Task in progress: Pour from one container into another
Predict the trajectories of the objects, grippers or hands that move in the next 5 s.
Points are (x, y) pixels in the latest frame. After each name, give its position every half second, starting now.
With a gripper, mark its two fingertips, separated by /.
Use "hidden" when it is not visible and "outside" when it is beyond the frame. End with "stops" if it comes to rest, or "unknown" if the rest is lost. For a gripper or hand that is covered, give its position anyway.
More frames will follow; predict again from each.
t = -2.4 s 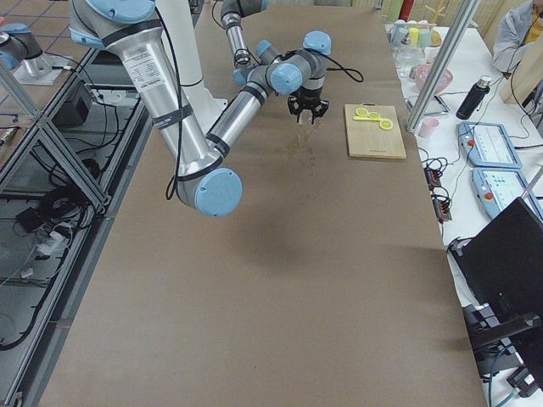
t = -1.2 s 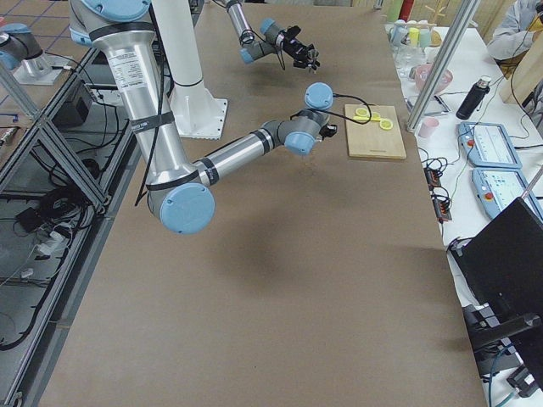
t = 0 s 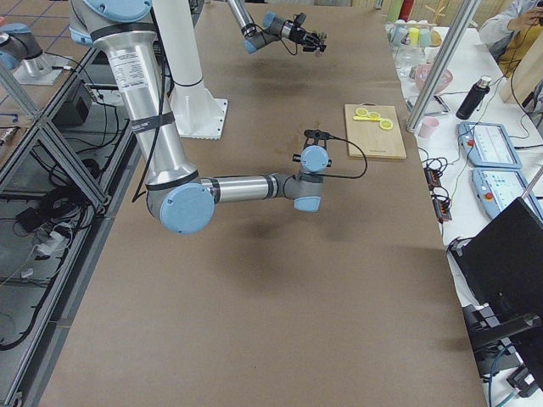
metal jigger: (320, 45) (317, 41) (314, 38) (312, 37) (310, 35) (308, 37) (305, 39) (304, 41) stops
robot's left gripper: (326, 47)/(324, 50) (322, 44)/(321, 46) (319, 33)/(319, 35) (316, 31)/(317, 33) (313, 33)/(315, 35) (310, 36)/(312, 38) (309, 38)/(310, 40) (308, 40)/(309, 42) (307, 41)/(308, 43) (306, 40)/(308, 44) (303, 35)/(308, 43)
robot's right gripper: (306, 160)/(317, 162) (299, 170)/(310, 171) (293, 176)/(304, 177) (291, 177)/(302, 177) (294, 174)/(305, 174) (295, 173)/(306, 173) (290, 173)/(311, 174) (291, 171)/(312, 172) (292, 166)/(313, 168) (294, 159)/(316, 161) (307, 157)/(329, 161)

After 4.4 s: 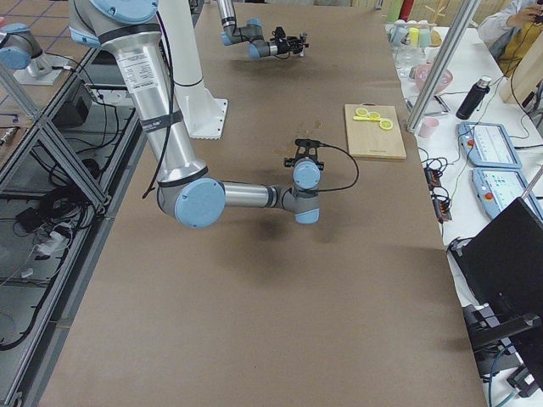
robot's left gripper: (306, 40)/(308, 44) (303, 36)/(308, 45) (298, 31)/(302, 39) (295, 21)/(298, 30) (295, 21)/(298, 32) (301, 30)/(302, 45) (319, 30)/(313, 47) (338, 18)/(329, 31) outside/(333, 9) outside outside
robot's right gripper: (293, 160)/(315, 162) (305, 157)/(327, 160) (318, 161)/(339, 168) (331, 167)/(350, 178) (345, 186)/(362, 203) (351, 217)/(362, 240) (327, 248)/(328, 276) (290, 267)/(286, 296) stops

